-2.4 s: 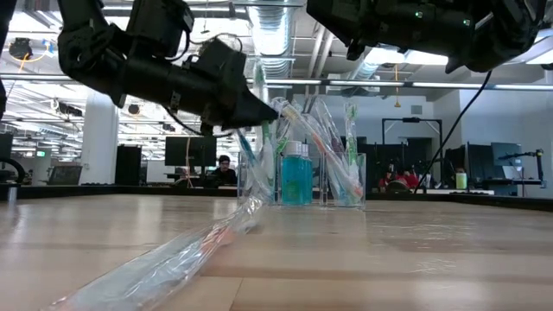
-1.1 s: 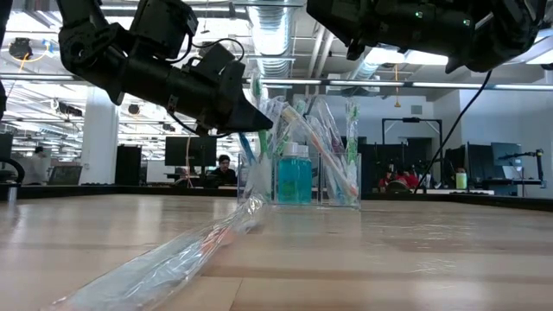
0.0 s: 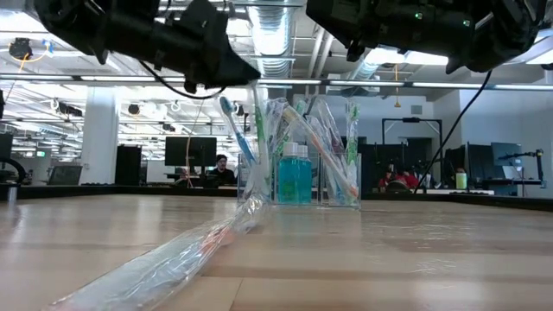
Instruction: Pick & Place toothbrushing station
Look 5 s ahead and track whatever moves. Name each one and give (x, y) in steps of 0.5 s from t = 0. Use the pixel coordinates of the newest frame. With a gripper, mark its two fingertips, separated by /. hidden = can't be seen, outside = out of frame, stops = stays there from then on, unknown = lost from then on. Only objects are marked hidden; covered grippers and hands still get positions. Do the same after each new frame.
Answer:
robot's left gripper: (254, 78)/(259, 74) (255, 91)/(261, 88) (247, 62)/(257, 55) (247, 39)/(249, 27) (233, 17)/outside (240, 94)/(225, 72) (249, 159)/(237, 151) (251, 191)/(240, 189) (256, 192)/(244, 191) (259, 190)/(248, 188) (262, 187)/(251, 184)

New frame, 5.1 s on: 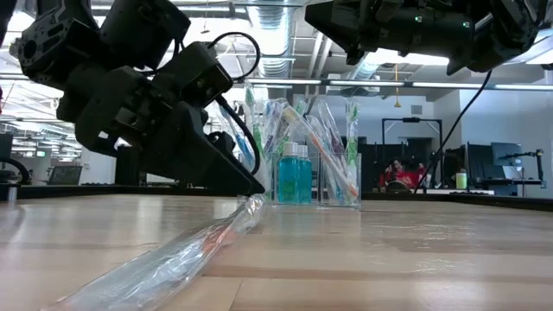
wrapped orange and white toothbrush: (175, 258) (125, 251) (143, 257) (149, 261) (149, 261) (149, 261) (149, 261) (149, 261) (152, 260) (155, 257) (160, 251)
robot's left gripper: (263, 191)/(251, 188) (272, 212)/(258, 211) (274, 224)/(272, 224) (272, 188)/(272, 188) (263, 170)/(255, 160) (235, 226)/(231, 207) (234, 226)/(242, 201) (245, 218)/(255, 191) (257, 226)/(271, 199) (274, 230)/(282, 217) (281, 221)/(281, 221)

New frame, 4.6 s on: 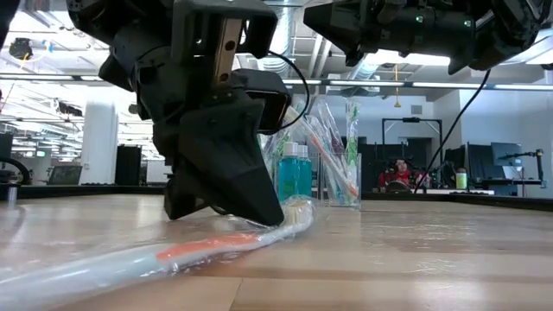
wrapped orange and white toothbrush: (156, 257) (178, 231) (253, 141) (261, 90) (260, 85) (259, 80) (258, 93) (257, 111) (258, 121) (259, 131) (259, 141)
robot's left gripper: (276, 227)/(277, 224) (287, 205)/(287, 205) (304, 84)/(304, 84) (283, 34)/(283, 34) (269, 18)/(269, 18) (264, 31)/(264, 31) (263, 47)/(263, 47) (260, 63)/(260, 63) (256, 68)/(256, 68) (252, 80)/(252, 80) (257, 98)/(257, 98)

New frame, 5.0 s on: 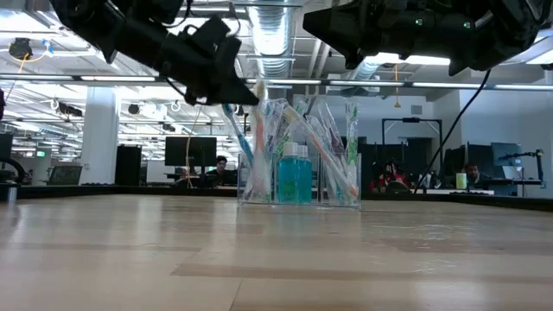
robot's left gripper: (257, 98)/(257, 98) (259, 113)/(259, 113) (256, 100)/(260, 98) (241, 59)/(244, 55) (213, 43)/(215, 38) (198, 54)/(199, 50) (163, 54)/(164, 49) (146, 52)/(143, 46) (146, 70)/(143, 66) (148, 80)/(145, 76) (150, 92)/(147, 89)
robot's right gripper: (305, 19)/(304, 24) (305, 19)/(304, 24) (305, 21)/(304, 26) (306, 26)/(305, 31) (337, 36)/(336, 39) (364, 52)/(364, 52) (401, 55)/(401, 55) (428, 55)/(428, 55) (426, 81)/(426, 81) stops

